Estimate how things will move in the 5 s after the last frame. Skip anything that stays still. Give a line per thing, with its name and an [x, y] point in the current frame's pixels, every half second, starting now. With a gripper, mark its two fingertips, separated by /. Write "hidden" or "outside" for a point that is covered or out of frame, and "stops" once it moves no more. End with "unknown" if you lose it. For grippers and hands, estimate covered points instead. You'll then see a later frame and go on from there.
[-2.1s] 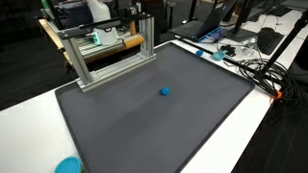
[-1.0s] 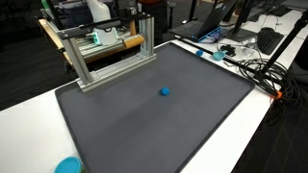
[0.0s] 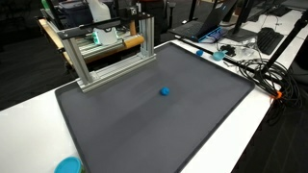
gripper: outside outside outside [129, 1]/outside [127, 2]/[144, 1] [127, 2]/[143, 0] [126, 2]/[142, 0] [125, 6]/[141, 3] [121, 8]/[138, 5] [124, 7]/[140, 5] [124, 11]/[138, 9]

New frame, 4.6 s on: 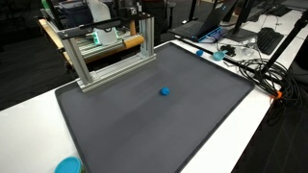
gripper: [124, 7]/[140, 5] [124, 12]/[138, 11] [125, 15]/[137, 13] [126, 15]/[136, 13] [124, 11]/[136, 10] [125, 9]/[134, 9] [124, 10]/[134, 9] [124, 11]/[133, 10] [117, 11]/[134, 9] [120, 12]/[133, 10] [119, 10]/[136, 8]

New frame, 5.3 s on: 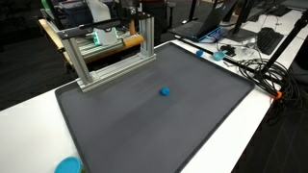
wooden roller with black grip block: [131, 28] [131, 28] [132, 28] [132, 28] [131, 28] [131, 28] [132, 28] [132, 28] [131, 27] [132, 27] [140, 28]
gripper: [120, 9]/[137, 7] [122, 10]/[138, 8] [125, 11]/[135, 9] [126, 11]/[135, 10] [126, 12]/[136, 10] [126, 12]/[136, 11] [125, 12]/[137, 11] [126, 13]/[135, 12] [125, 13]/[136, 11] [127, 13]/[134, 12] [133, 13]/[140, 12]

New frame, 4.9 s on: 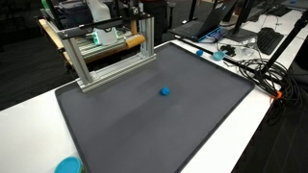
wooden roller with black grip block: [134, 27] [158, 30] [175, 42] [176, 42] [177, 42] [177, 42] [167, 52] [164, 56] [162, 60] [164, 64] [166, 69]
gripper: [128, 14]/[136, 12] [153, 12]/[161, 11] [172, 24]/[180, 24] [176, 26]/[184, 25] [176, 28]/[184, 26] [174, 23]/[185, 22] [162, 35]/[174, 34] [160, 42]/[170, 41] [158, 43]/[167, 41] [164, 53]/[173, 51] [164, 57]/[172, 55]

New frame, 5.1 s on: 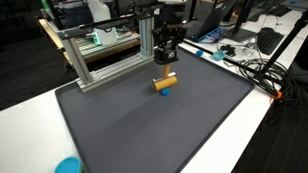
wooden roller with black grip block: [166, 70] [167, 71] [167, 73] [165, 75] [165, 76] [164, 76] [165, 77] [165, 77] [166, 77] stops
gripper: [163, 57]/[172, 55] [164, 58]/[173, 56] [163, 61]/[172, 59] [162, 63]/[171, 61] [161, 64]/[170, 62] [160, 65]/[170, 63] [161, 65]/[170, 63] [162, 65]/[171, 63] [162, 65]/[172, 63] [163, 66]/[172, 64] [163, 68]/[173, 66]

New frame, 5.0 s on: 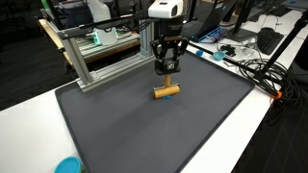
wooden roller with black grip block: [167, 79] [167, 82] [167, 85] [168, 87] [171, 82] [171, 77] [170, 78] [167, 78] [166, 77] [165, 77] [163, 76]
gripper: [163, 68]/[173, 66] [162, 70]/[172, 69] [162, 73]/[172, 72] [163, 75]/[174, 74] [167, 68]/[178, 67] [167, 63]/[177, 62] [166, 66]/[176, 64] [164, 66]/[174, 65] [161, 66]/[171, 65] [161, 67]/[171, 65] [159, 66]/[169, 64]

